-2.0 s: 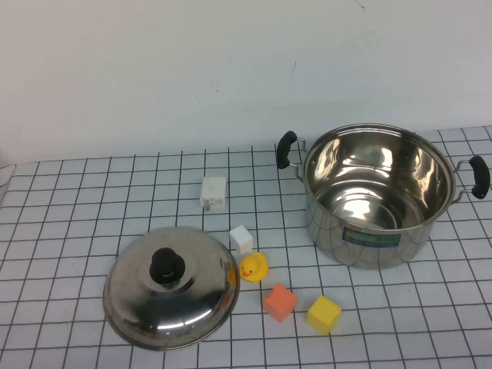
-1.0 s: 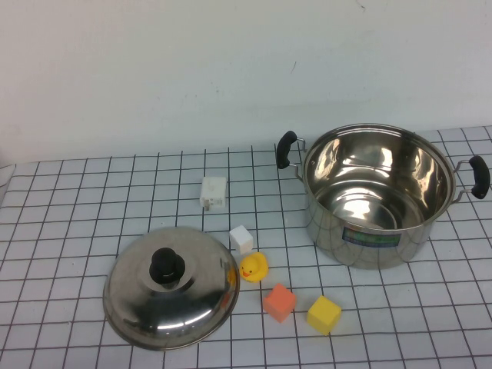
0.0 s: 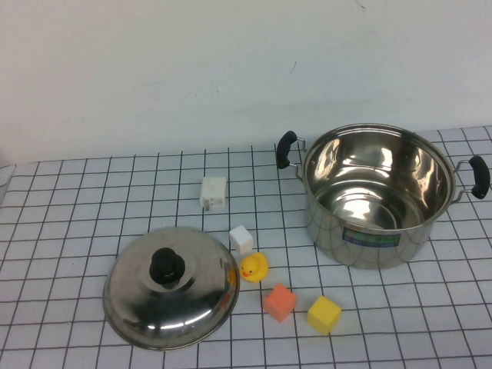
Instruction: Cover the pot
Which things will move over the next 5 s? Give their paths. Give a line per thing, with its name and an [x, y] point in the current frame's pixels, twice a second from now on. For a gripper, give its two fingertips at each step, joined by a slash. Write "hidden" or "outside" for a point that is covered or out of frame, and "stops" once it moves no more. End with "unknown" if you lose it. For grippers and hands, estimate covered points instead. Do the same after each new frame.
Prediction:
steel pot lid with black knob: [171, 288] [171, 288] [171, 288] [171, 288] [171, 288] [171, 288] [171, 288] [172, 287] [174, 283] [176, 279] [176, 278]
robot's left gripper: outside outside outside [37, 138]/[37, 138] [83, 190]/[84, 190] [147, 224]/[148, 224] [148, 267]/[184, 275] [145, 262]/[181, 268] [145, 265]/[179, 270] [158, 268]/[161, 268] [149, 265]/[179, 269]

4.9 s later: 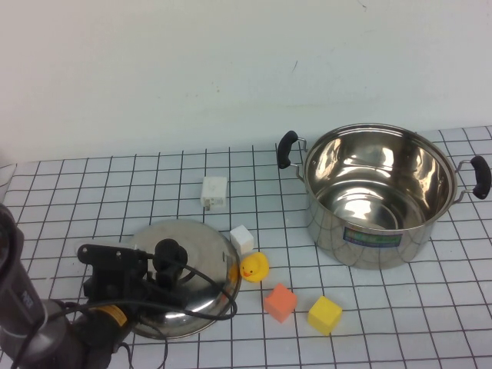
steel pot lid with black knob: [176, 278] [176, 278] [176, 278] [174, 253] [176, 209] [220, 139] [326, 125] [378, 150] [391, 169] [384, 158] [382, 165]
robot's left gripper: [148, 264]/[174, 267] [154, 239]/[185, 243] [158, 245]/[186, 248] [162, 241]/[181, 243] [142, 156]/[164, 158] [204, 82]/[227, 86] [324, 73]/[347, 80] [380, 101]/[402, 110] [397, 124]/[418, 132] [383, 113]/[404, 121] [384, 126]/[404, 133]

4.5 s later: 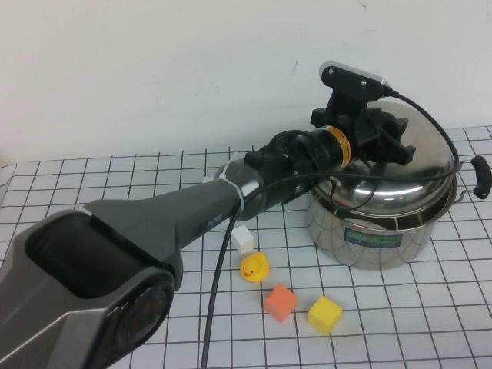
steel pot lid with black knob: [384, 158] [382, 165] [380, 171] [379, 176] stops
robot's left gripper: [383, 113]/[404, 121] [384, 126]/[404, 133] [385, 132]/[405, 140] [386, 132]/[405, 139] [374, 120]/[410, 132] [367, 39]/[388, 45] outside [215, 49]/[215, 49] [208, 77]/[208, 77] [106, 74]/[106, 74] outside

